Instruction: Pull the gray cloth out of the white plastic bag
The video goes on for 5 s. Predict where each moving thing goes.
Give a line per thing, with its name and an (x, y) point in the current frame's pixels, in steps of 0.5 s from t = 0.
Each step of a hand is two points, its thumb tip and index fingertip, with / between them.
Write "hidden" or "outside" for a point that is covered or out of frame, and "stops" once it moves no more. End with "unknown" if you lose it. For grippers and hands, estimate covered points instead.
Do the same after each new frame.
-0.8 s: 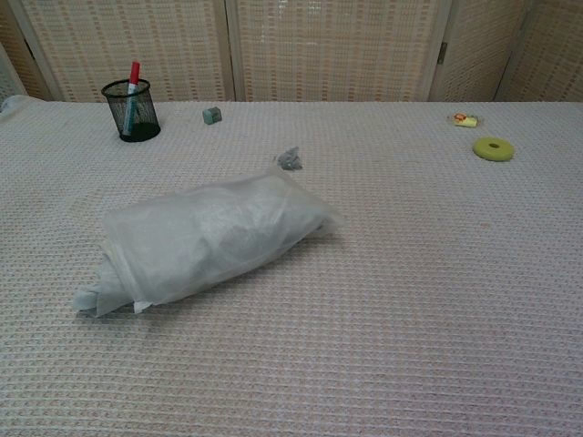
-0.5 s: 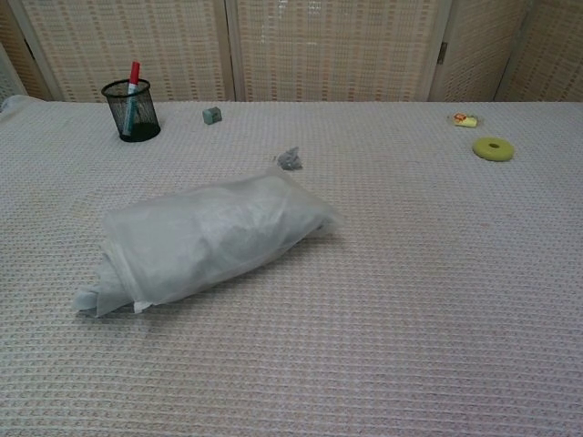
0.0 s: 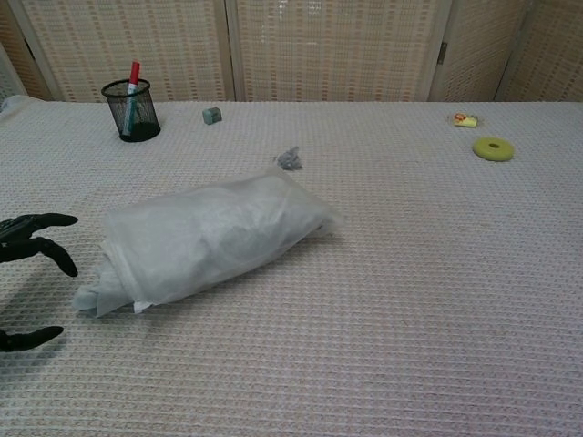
white plastic bag: (214, 235) (214, 235) (214, 235) (215, 236) (217, 240) (218, 237) (217, 234) (217, 232) (217, 231) (216, 229) (233, 228)
left robot hand: (61, 330)/(75, 274) (88, 310)/(94, 267) (103, 299)/(101, 266) (116, 293)/(110, 269) (126, 302)/(120, 279) (128, 291)/(121, 269) (122, 281)/(116, 259) (118, 275)/(111, 253) (115, 272)/(108, 250) (110, 269)/(104, 246) (98, 259)/(94, 236)
right robot hand: outside outside outside outside (510, 244)/(485, 179) (384, 228)/(377, 192) (336, 219)/(332, 194) (327, 220)/(322, 193) (326, 218)/(323, 197) (328, 207)/(324, 199) (342, 202)/(337, 195)

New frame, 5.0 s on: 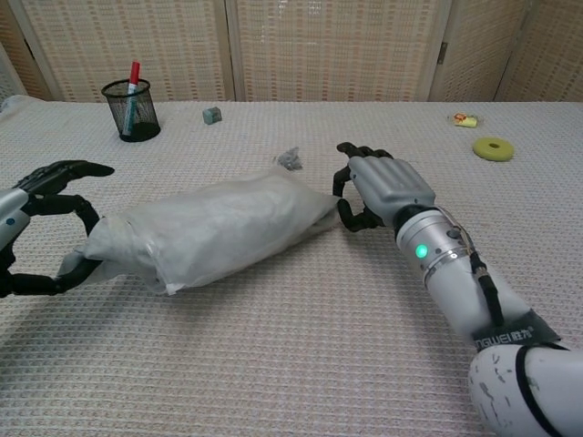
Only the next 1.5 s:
gray cloth: (200, 234) (153, 225) (118, 238) (111, 252)
white plastic bag: (233, 228) (286, 205) (392, 192) (419, 199)
left robot hand: (98, 259)/(94, 236) (33, 208)/(25, 186) outside outside
right robot hand: (342, 202)/(337, 195) (394, 182)/(390, 175) (506, 156)/(501, 149) outside

